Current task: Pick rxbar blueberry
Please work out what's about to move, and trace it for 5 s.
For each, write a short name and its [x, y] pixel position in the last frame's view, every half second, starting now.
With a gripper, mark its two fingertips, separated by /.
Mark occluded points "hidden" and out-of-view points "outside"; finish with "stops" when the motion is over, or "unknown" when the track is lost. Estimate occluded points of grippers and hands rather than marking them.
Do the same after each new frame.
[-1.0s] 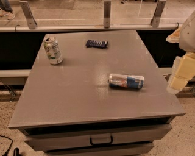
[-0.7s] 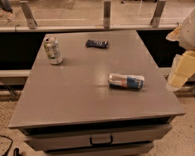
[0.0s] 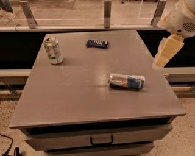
robot gripper: [156, 68]/[156, 60] [143, 57]/[144, 50] [129, 52]/[130, 46] [119, 50]/[120, 44] [112, 50]/[114, 44] [106, 50]/[108, 44] [102, 51]/[104, 44] [100, 50]/[102, 44] [98, 50]/[100, 44] [98, 48]/[99, 44] [97, 47]/[98, 43]

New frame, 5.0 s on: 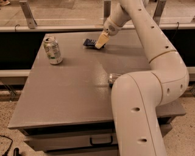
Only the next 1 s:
dark blue RXBAR blueberry bar: [94, 44] [91, 39] [88, 33]
robot gripper: [97, 47]/[98, 43] [95, 42]/[96, 39] [94, 37]/[95, 33]

